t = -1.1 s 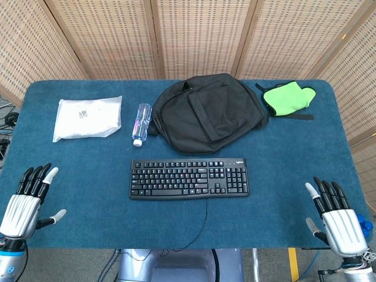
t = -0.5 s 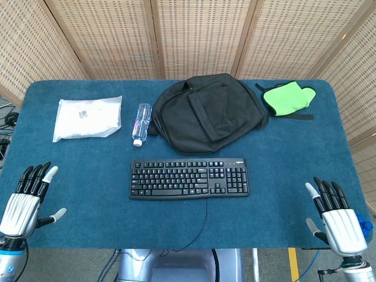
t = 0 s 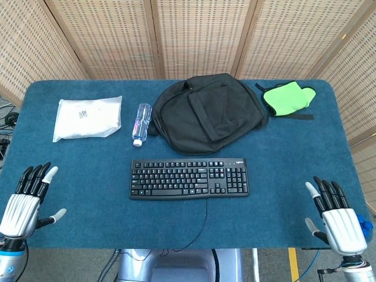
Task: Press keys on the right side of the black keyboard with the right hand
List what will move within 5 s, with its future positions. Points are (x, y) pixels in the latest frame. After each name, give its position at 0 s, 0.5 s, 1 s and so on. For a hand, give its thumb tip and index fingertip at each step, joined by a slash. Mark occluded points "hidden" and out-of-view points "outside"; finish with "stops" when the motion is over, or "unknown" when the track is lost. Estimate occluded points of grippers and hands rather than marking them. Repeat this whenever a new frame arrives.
right robot hand: (307, 219)/(307, 183) (294, 199)/(293, 165) (276, 197)/(268, 168) (256, 197)/(243, 173) (241, 196)/(228, 175) (233, 192)/(222, 173) (231, 189)/(222, 172) (231, 190)/(222, 174) (229, 192)/(221, 175) (229, 190)/(220, 174) (234, 188)/(224, 168)

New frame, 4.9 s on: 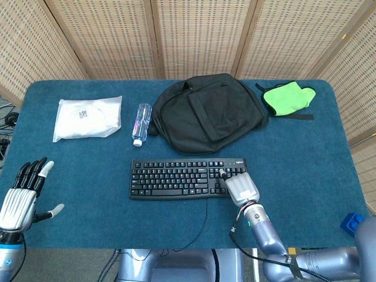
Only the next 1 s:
right robot hand: (230, 188)/(221, 170) (249, 190)/(237, 160) (298, 211)/(297, 176)

